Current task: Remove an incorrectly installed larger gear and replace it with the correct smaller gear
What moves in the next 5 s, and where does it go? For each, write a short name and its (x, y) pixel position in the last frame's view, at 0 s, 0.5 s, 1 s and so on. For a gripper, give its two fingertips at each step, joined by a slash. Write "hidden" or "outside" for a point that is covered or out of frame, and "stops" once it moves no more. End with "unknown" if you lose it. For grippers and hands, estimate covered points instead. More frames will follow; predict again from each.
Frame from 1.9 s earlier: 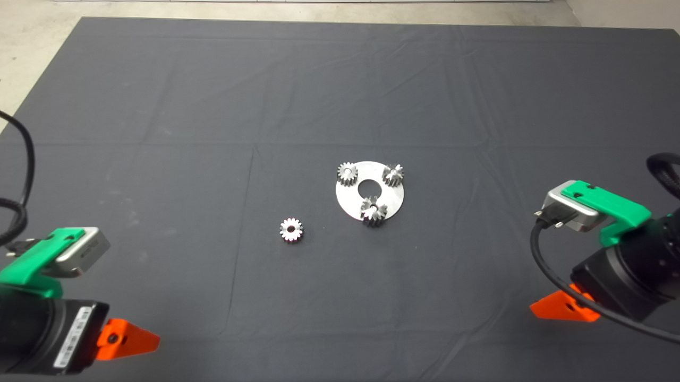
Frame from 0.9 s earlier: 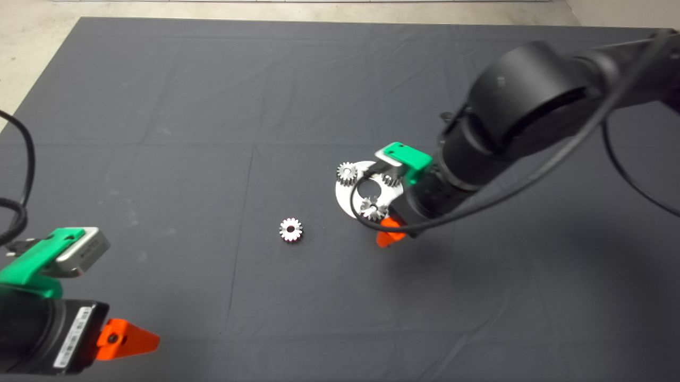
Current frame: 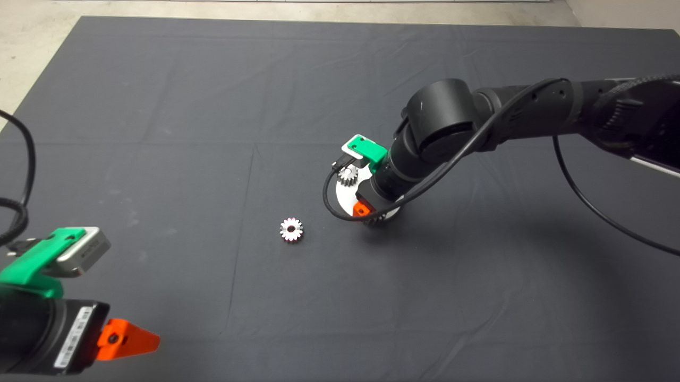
right gripper: (357, 216)/(389, 197) (356, 228)/(388, 207) (356, 234)/(387, 214) (357, 231)/(387, 211) (357, 228)/(384, 209) (359, 227)/(382, 209) (361, 225)/(381, 208) (361, 224)/(380, 206) (361, 222)/(380, 204) (362, 218)/(380, 200) (370, 206)/(388, 188)

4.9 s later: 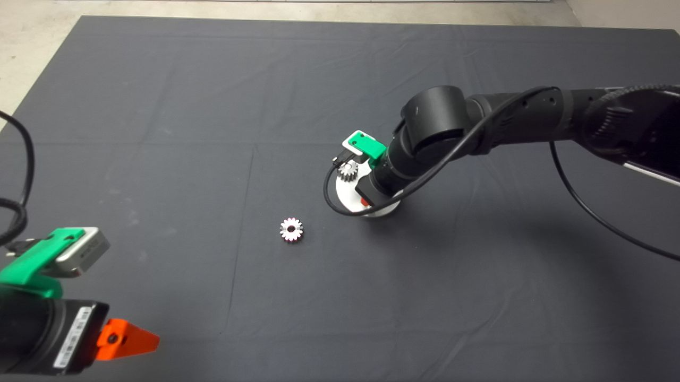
large metal bevel gear: hidden hidden (462, 214) (468, 237) (470, 243) (479, 244) stops
left gripper: (158, 343)/(69, 345) (161, 345)/(72, 345) (179, 317)/(95, 315) (219, 247)/(150, 243) (256, 218)/(192, 213) (274, 222)/(212, 216) (294, 238)/(236, 230) (300, 227)/(244, 216) (302, 236)/(246, 224) (305, 236)/(250, 226) (313, 244)/(259, 235)
right gripper: (363, 205)/(381, 187) (416, 213)/(433, 195) (450, 228)/(467, 209) (456, 251)/(473, 232) (457, 256)/(476, 237) (468, 252)/(488, 233) (474, 254)/(496, 230) (516, 240)/(537, 213) (591, 259)/(614, 224) (608, 267)/(634, 232) (607, 267)/(634, 232)

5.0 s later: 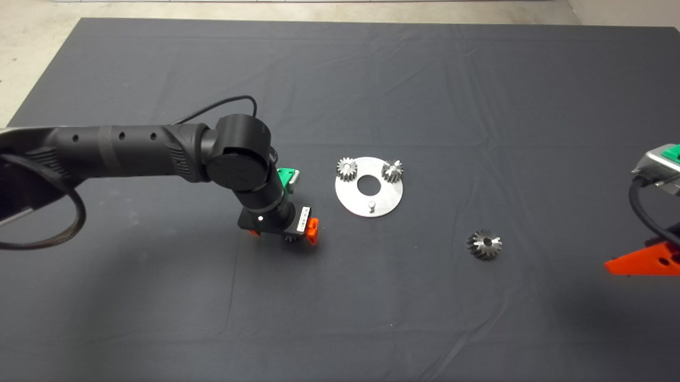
left gripper: (313, 244)/(259, 235) (314, 238)/(264, 230) (312, 236)/(267, 228) (309, 237)/(270, 227) (305, 240)/(273, 231) (305, 244)/(277, 234) (308, 245)/(282, 235) stops

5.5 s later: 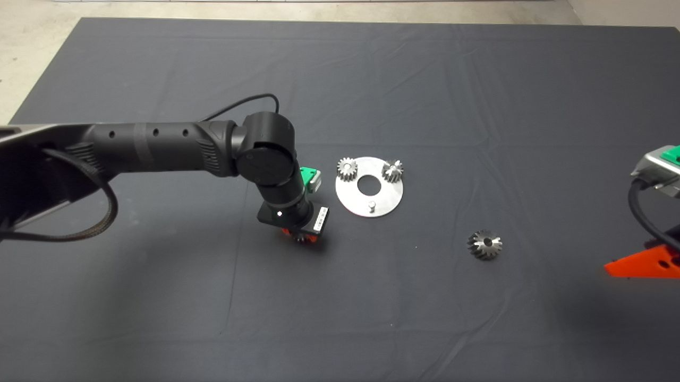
small metal gear: (302, 231) (328, 217) (349, 205) (357, 197) (365, 192) (368, 203) (370, 209) (371, 205) stops
left gripper: (313, 241)/(288, 233) (340, 226)/(315, 218) (362, 212)/(337, 205) (370, 204)/(344, 196) (379, 197)/(353, 192) (382, 209)/(355, 205) (384, 213)/(357, 211) (385, 209)/(358, 206) stops

